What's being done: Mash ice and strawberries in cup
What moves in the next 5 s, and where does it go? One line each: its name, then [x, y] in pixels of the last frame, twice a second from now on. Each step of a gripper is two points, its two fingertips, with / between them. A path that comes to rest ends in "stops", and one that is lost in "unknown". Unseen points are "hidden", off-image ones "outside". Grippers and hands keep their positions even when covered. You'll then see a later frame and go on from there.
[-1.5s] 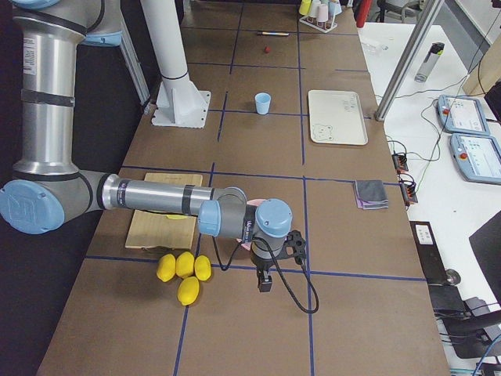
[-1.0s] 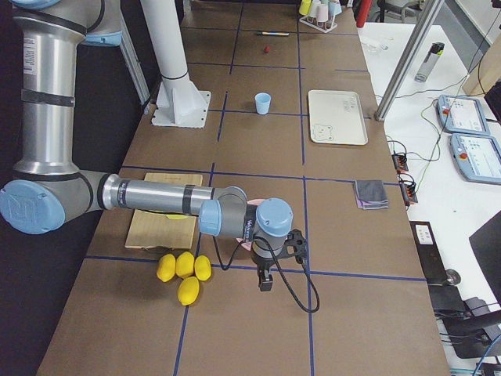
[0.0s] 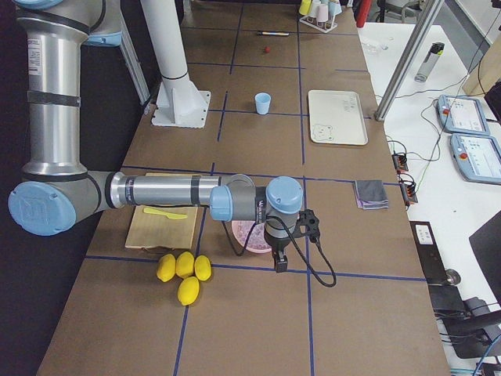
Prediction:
clear ice cube: hidden hidden hidden [269, 232] [269, 232] [269, 232] [269, 232] [269, 232] [270, 227] [272, 218] [274, 194]
robot's right gripper: [272, 240]/[278, 267] [283, 220]/[287, 244] [282, 213]/[284, 236] [279, 213]/[280, 233] [273, 217]/[274, 236] [268, 218]/[269, 234] [269, 217]/[270, 232] [268, 218]/[269, 232] [267, 223]/[268, 230] [270, 217]/[271, 224] [279, 187]/[280, 194]

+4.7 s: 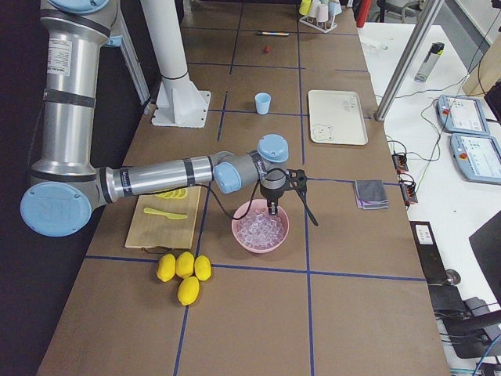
clear ice cube: [273, 213] [275, 178] [277, 143] [279, 108] [273, 102] [267, 98] [262, 94] hidden hidden hidden hidden
robot's right gripper: [272, 207]/[273, 214] [285, 170]/[287, 177] [287, 134]/[289, 140] [278, 105]/[279, 110] [269, 89]/[269, 93] [265, 88]/[265, 92] [263, 91]/[263, 95] [264, 87]/[264, 97] [282, 90]/[283, 102] [292, 116]/[298, 130] [286, 152]/[296, 170]

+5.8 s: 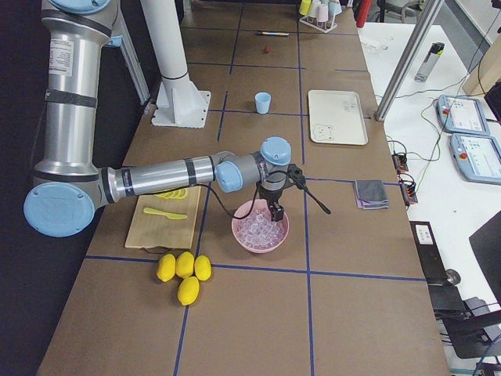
clear ice cube: [268, 221] [268, 221] [268, 221] [268, 221] [274, 206] [284, 184] [291, 160] [286, 125] [276, 98] hidden hidden
robot's right gripper: [263, 199]/[273, 219] [259, 202]/[270, 222] [257, 205]/[267, 225] [258, 210]/[264, 223] [260, 212]/[263, 218] [270, 197]/[272, 203] [288, 157]/[289, 162] [284, 121]/[284, 126] [277, 94]/[276, 98] [268, 88]/[267, 91] [266, 93]/[265, 96]

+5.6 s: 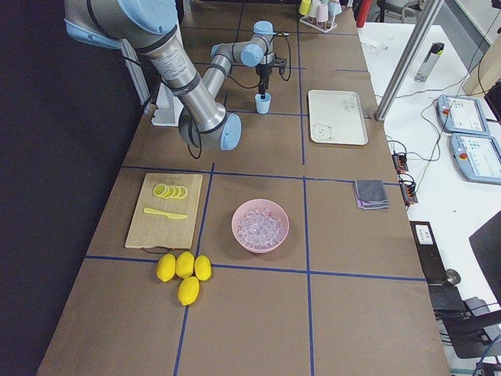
clear ice cube: [260, 229] [260, 229] [260, 229] [260, 229] [260, 229] [260, 229] [260, 229] [260, 229] [260, 229] [260, 229] [266, 218]
robot's right gripper: [266, 90]/[263, 99] [276, 86]/[274, 98] [284, 108]/[286, 122] [283, 152]/[289, 170] [264, 195]/[272, 216] [259, 214]/[265, 236] [255, 215]/[261, 235] [253, 215]/[258, 232] [252, 216]/[257, 232] [253, 223]/[256, 230] [257, 217]/[260, 223]

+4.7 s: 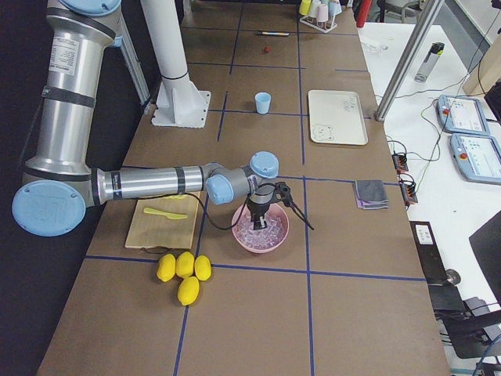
clear ice cube: [260, 229] [271, 209] [278, 184] [278, 146] [276, 110] [269, 100] [265, 95] hidden hidden hidden hidden
robot's right gripper: [254, 222]/[256, 229] [263, 208]/[265, 214] [280, 180]/[282, 186] [285, 140]/[285, 146] [276, 107]/[276, 111] [267, 95]/[267, 99] [265, 92]/[265, 95] [265, 90]/[264, 97] [273, 83]/[272, 95] [299, 82]/[298, 96] [319, 117]/[323, 133]

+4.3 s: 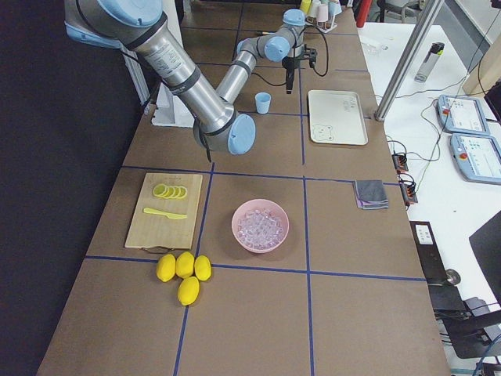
robot's left gripper: outside/[282, 5] outside/[280, 6] outside/[284, 5] outside/[290, 3] outside/[292, 3] [294, 2]/[292, 7] [284, 19]/[283, 25] [274, 37]/[272, 44] [270, 43]/[269, 50] [269, 46]/[267, 53] [268, 49]/[267, 54]
robot's right gripper: [289, 81]/[289, 94] [312, 99]/[314, 115] [322, 150]/[331, 169] [303, 208]/[313, 233] [268, 237]/[271, 265] [258, 236]/[261, 264] stops

